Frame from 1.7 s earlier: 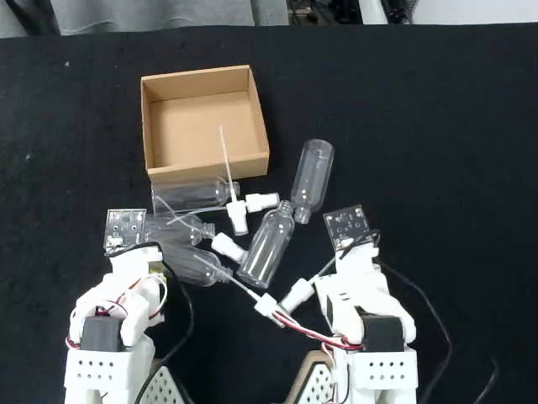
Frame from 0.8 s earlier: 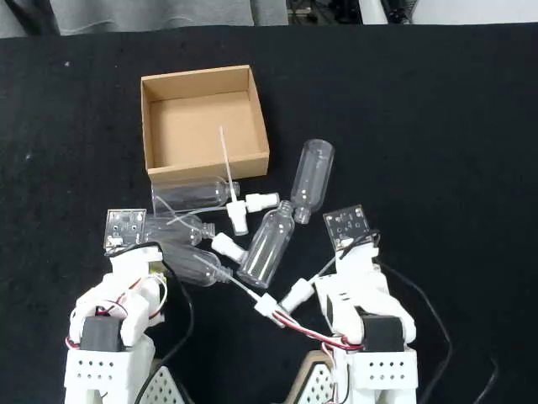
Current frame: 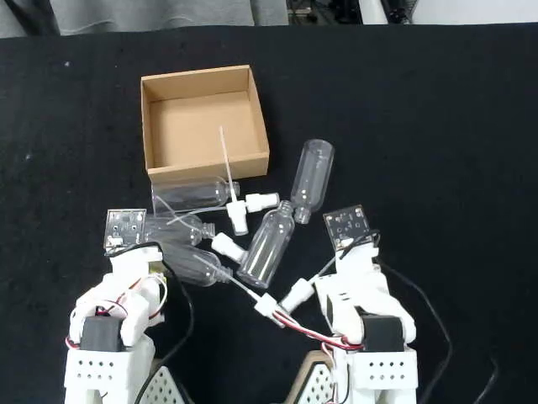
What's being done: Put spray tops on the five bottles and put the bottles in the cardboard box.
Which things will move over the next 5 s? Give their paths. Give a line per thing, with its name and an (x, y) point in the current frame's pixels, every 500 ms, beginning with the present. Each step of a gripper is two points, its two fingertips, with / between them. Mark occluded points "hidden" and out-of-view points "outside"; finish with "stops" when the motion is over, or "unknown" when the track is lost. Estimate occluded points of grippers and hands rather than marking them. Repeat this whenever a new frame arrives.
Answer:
clear plastic bottle: (190, 263) (190, 263) (190, 263) (184, 277) (179, 291) (177, 291) (177, 288) stops
left gripper: (149, 263)/(156, 264) (149, 263)/(156, 264) (149, 263)/(156, 264) (138, 258)/(146, 259) (128, 253)/(136, 254) stops
right gripper: (336, 271)/(346, 268) (336, 271)/(346, 268) (336, 271)/(346, 268) (346, 268)/(355, 266) (355, 265)/(365, 263) (370, 241)/(389, 238) (386, 211)/(417, 206) (403, 182)/(445, 175) (365, 177)/(405, 171) (343, 172)/(381, 167) (335, 164)/(370, 163)

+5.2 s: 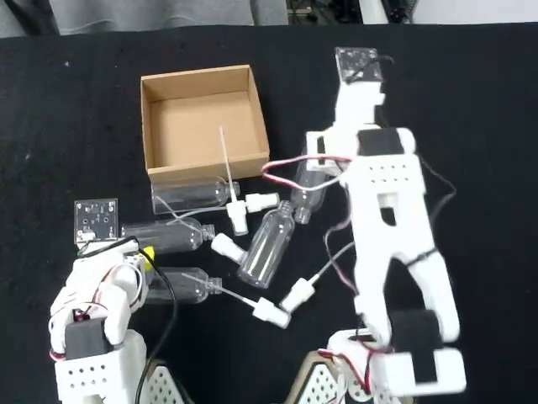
clear plastic bottle: (312, 180) (312, 180) (312, 180) (312, 179) (315, 183) (318, 190) (326, 192) (336, 191) (349, 195) (364, 194) (360, 187)
right gripper: (324, 160)/(358, 160) (314, 157)/(348, 161) (305, 157)/(338, 162) (301, 160)/(333, 164) (301, 164)/(333, 167) (304, 168)/(335, 170) (311, 166)/(343, 168) (323, 165)/(355, 168) (337, 167)/(369, 173) (361, 165)/(389, 179) (375, 161)/(390, 188)

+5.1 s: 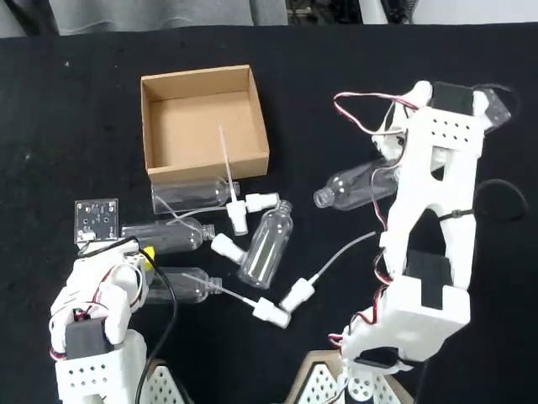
clear plastic bottle: (359, 185) (352, 190) (360, 194) (356, 209) (353, 223) (351, 229) stops
right gripper: (378, 160)/(390, 190) (376, 170)/(382, 201) (386, 179)/(385, 211) (384, 180)/(384, 217) (383, 181)/(383, 222) (384, 174)/(388, 218) (387, 165)/(401, 207) (382, 173)/(404, 198) (372, 191)/(401, 191) (365, 207)/(398, 183) (362, 230)/(383, 193)

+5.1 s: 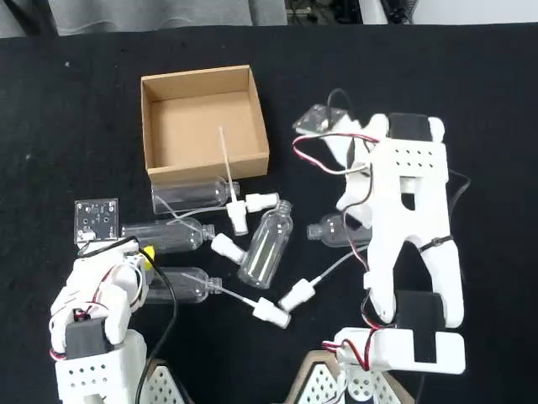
clear plastic bottle: (351, 229) (351, 229) (351, 229) (351, 229) (351, 229) (351, 229) (352, 230) (352, 233) (353, 234) (362, 221) (372, 224)
right gripper: (361, 235)/(380, 195) (361, 241)/(374, 199) (353, 246)/(361, 203) (349, 250)/(353, 206) (347, 254)/(349, 209) (346, 256)/(347, 212) (346, 258)/(346, 216) (345, 253)/(346, 217) (344, 249)/(347, 218) (349, 233)/(361, 204) (353, 231)/(373, 205)

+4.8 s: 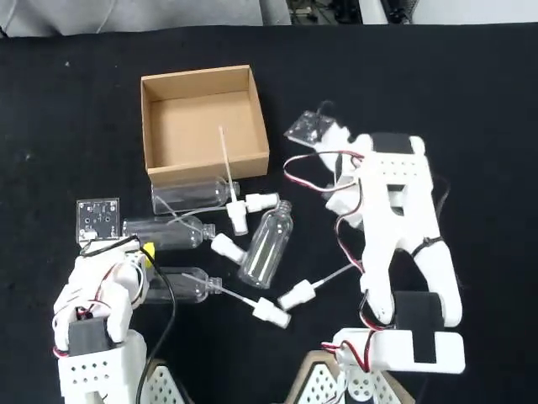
clear plastic bottle: (370, 220) (375, 230) (378, 226) (364, 209) (357, 196) (370, 200) (369, 200) (367, 201) (369, 200) stops
left gripper: (126, 250)/(135, 250) (126, 250)/(135, 250) (126, 250)/(135, 250) (126, 250)/(135, 250) (126, 250)/(135, 250) (126, 250)/(136, 250) (124, 248)/(133, 249) (112, 237)/(122, 236) (121, 234)/(133, 234) (131, 230)/(143, 232) (157, 239)/(169, 249)
right gripper: (353, 230)/(372, 202) (354, 234)/(376, 209) (354, 226)/(380, 202) (334, 199)/(367, 179) (324, 177)/(363, 163) (347, 176)/(386, 173) (347, 174)/(387, 174) (347, 173)/(387, 175) (349, 172)/(390, 175) (352, 171)/(392, 174) (354, 171)/(394, 175)

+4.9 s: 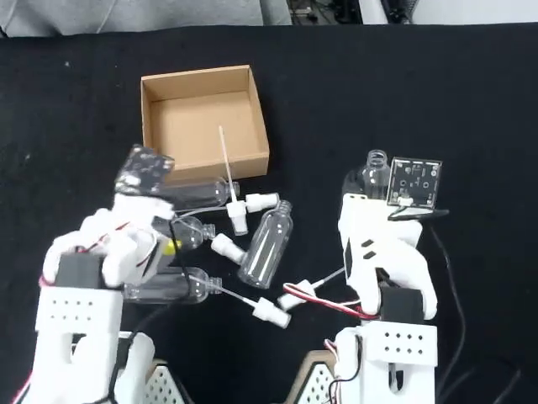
clear plastic bottle: (372, 199) (378, 200) (387, 199) (398, 198) (400, 199) stops
left gripper: (151, 237)/(166, 244) (179, 248)/(184, 267) (199, 246)/(198, 271) (210, 242)/(208, 273) (219, 246)/(215, 279) (228, 242)/(221, 274) (233, 233)/(227, 267) (230, 230)/(224, 264) (230, 229)/(224, 263) (228, 233)/(226, 248) (231, 219)/(229, 234)
right gripper: (352, 171)/(393, 174) (361, 171)/(401, 176) (372, 168)/(411, 175) (384, 166)/(423, 174) (388, 167)/(426, 176) stops

